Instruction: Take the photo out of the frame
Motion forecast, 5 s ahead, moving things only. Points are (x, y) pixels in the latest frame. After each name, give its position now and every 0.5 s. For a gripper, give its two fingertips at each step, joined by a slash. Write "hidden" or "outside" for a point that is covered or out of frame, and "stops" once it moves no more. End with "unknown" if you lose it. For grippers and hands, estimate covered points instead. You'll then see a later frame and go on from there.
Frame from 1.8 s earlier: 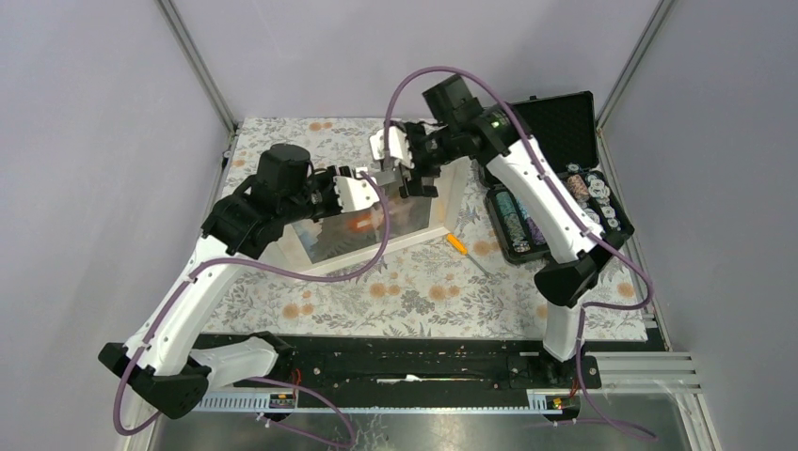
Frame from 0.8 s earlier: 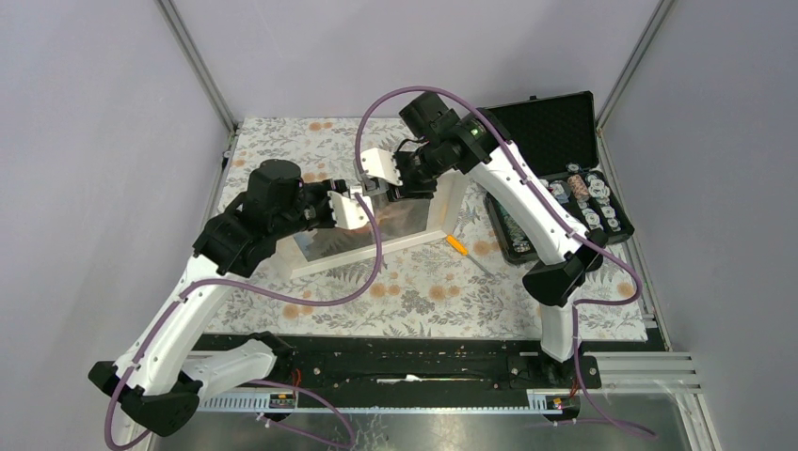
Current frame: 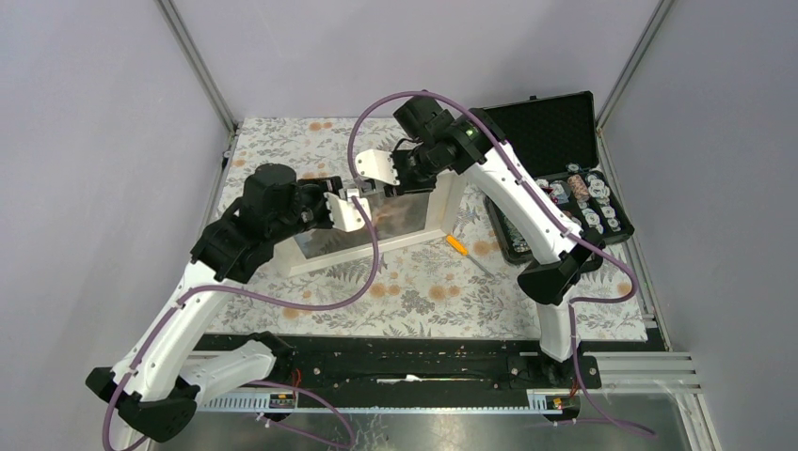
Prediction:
white picture frame: (370, 216) (369, 203) (380, 172) (393, 144) (398, 153) (368, 198) (354, 218) (353, 221) (358, 223) (367, 229) (363, 250)
sunset photo with cream mat: (367, 217) (367, 203) (378, 173) (391, 145) (396, 154) (367, 198) (354, 218) (353, 221) (358, 223) (367, 229) (363, 250)
robot's left gripper: (335, 181)/(340, 200) (289, 141)/(320, 176) (216, 116)/(265, 127) (215, 136)/(259, 137) (230, 162)/(267, 161) (276, 251)/(297, 236) (278, 240)/(296, 229) (289, 217)/(302, 213) (292, 213)/(307, 212) (307, 218)/(314, 218) (299, 238)/(314, 239)
robot's right gripper: (405, 191)/(402, 181) (402, 175)/(401, 164) (398, 149)/(401, 138) (409, 118)/(416, 112) (424, 126)/(431, 123) (414, 209)/(420, 212) (409, 225)/(414, 228) (403, 241)/(419, 241) (405, 253)/(421, 250) (420, 275)/(434, 270) (425, 280)/(440, 272)

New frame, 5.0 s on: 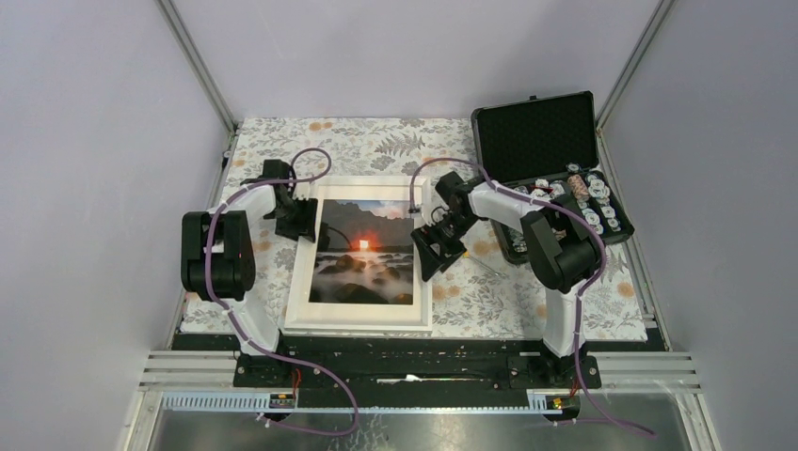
robot's left gripper: (299, 238)/(314, 240) (292, 250)/(310, 250) (307, 245)/(315, 245) (310, 242)/(320, 241) (310, 244)/(317, 244) (308, 240)/(316, 239) (310, 244)/(315, 244) (312, 239)/(312, 239) (335, 205)/(352, 213) (359, 206)/(376, 218) (391, 233)/(401, 253)
robot's right gripper: (425, 279)/(440, 271) (418, 254)/(438, 249) (428, 247)/(436, 246) (430, 238)/(439, 237) (432, 239)/(438, 238) (433, 236)/(439, 236) (435, 235)/(440, 235) (437, 236)/(440, 236) (428, 229)/(437, 229) (430, 231)/(446, 231) (433, 230)/(436, 230)

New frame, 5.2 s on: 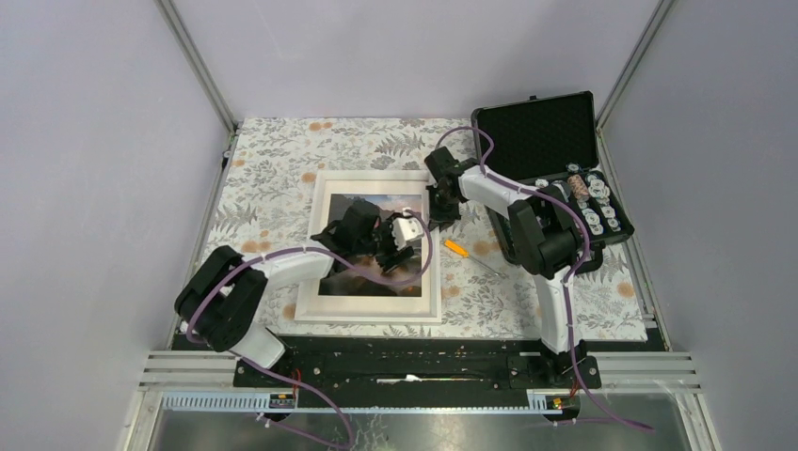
white picture frame: (372, 244) (372, 244) (371, 244) (370, 243) (369, 245) (369, 245) (369, 242) (372, 231) (377, 219) stops
robot's left gripper: (403, 239)/(410, 258) (419, 254)/(422, 268) (421, 252)/(424, 267) (409, 246)/(414, 268) (364, 275)/(362, 307) (348, 310)/(343, 338) (346, 318)/(346, 327) (351, 305)/(351, 313) (354, 284)/(354, 292) (358, 277)/(357, 285) (371, 274)/(369, 309)
robot's right gripper: (433, 230)/(436, 230) (432, 230)/(437, 230) (434, 229)/(439, 229) (430, 226)/(435, 226) (429, 225)/(435, 225) (429, 225)/(434, 226) (428, 222)/(433, 223) (424, 214)/(437, 216) (419, 205)/(447, 208) (423, 195)/(449, 195) (423, 198)/(449, 196)

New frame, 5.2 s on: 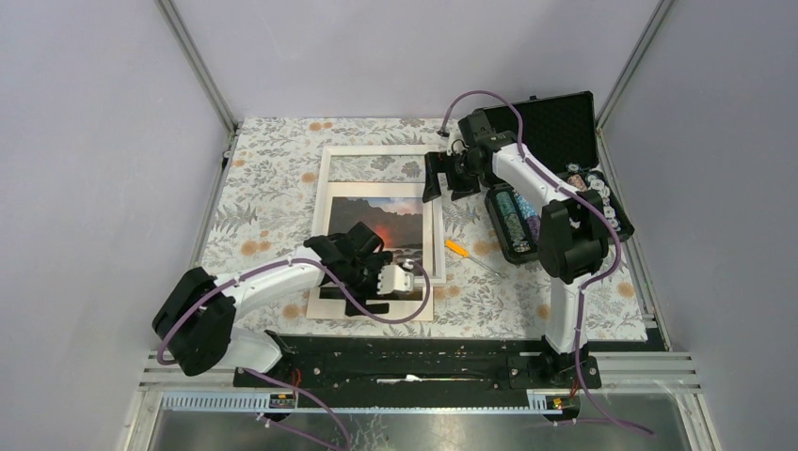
white picture frame: (379, 213) (379, 213) (379, 213) (379, 213) (379, 210) (379, 207) (378, 203) (378, 202) (378, 199) (378, 193) (378, 186)
sunset photo with cream mat: (373, 248) (373, 248) (373, 248) (373, 248) (373, 246) (373, 243) (372, 239) (372, 238) (372, 235) (373, 228) (374, 222)
robot's left gripper: (373, 280)/(369, 314) (377, 279)/(374, 314) (378, 272)/(378, 306) (380, 284)/(375, 320) (382, 287)/(379, 323) (377, 282)/(377, 317) (375, 274)/(375, 308) (376, 275)/(376, 308) (375, 267)/(376, 301) (377, 257)/(380, 290) (375, 243)/(379, 276)
robot's right gripper: (425, 200)/(451, 198) (430, 201)/(456, 200) (431, 203)/(457, 202) (432, 204)/(458, 203) (433, 210)/(460, 209) (434, 211)/(460, 211) (434, 211)/(460, 211) (434, 211)/(460, 211) (434, 211)/(460, 211) (434, 211)/(460, 211) (434, 219)/(458, 216)

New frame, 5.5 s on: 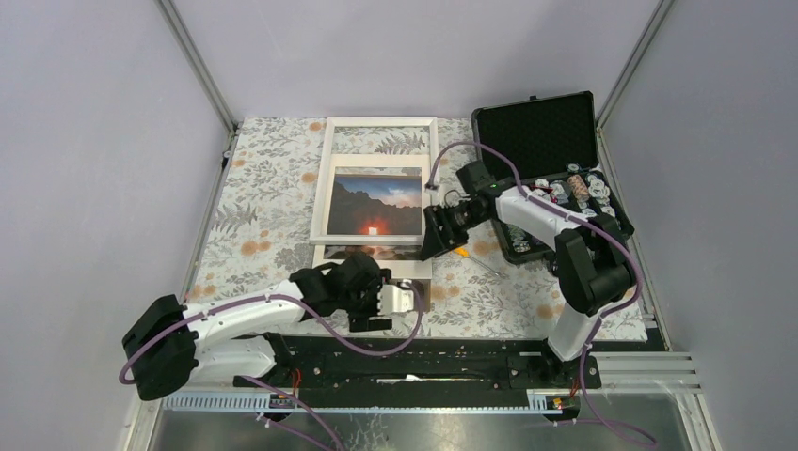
robot's left gripper: (376, 290)/(376, 322) (383, 295)/(384, 312) (386, 294)/(385, 316) (390, 293)/(390, 309) (391, 287)/(391, 312) (393, 288)/(392, 314) (391, 289)/(390, 307) (390, 285)/(390, 298) (394, 278)/(394, 299) (392, 292)/(390, 313) (391, 293)/(389, 308)
robot's right gripper: (421, 258)/(433, 254) (412, 272)/(412, 272) (408, 284)/(408, 284) stops

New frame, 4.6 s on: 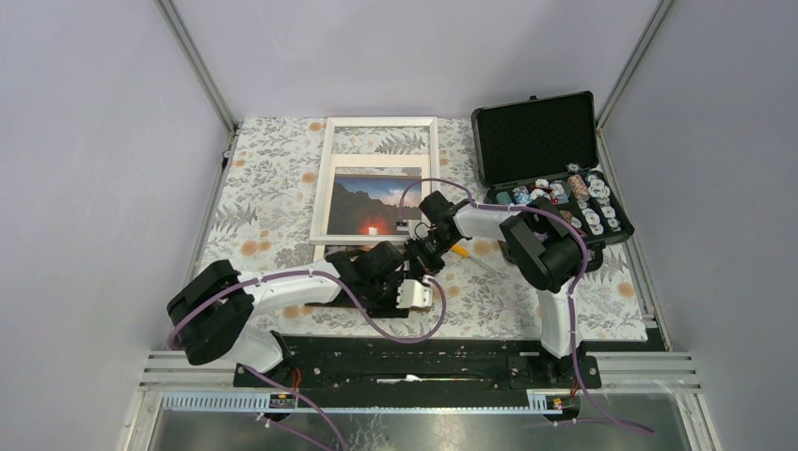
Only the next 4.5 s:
robot's left gripper: (392, 293)/(390, 314) (390, 295)/(389, 307) (389, 297)/(388, 305) (394, 283)/(394, 294) (396, 282)/(394, 302) stops

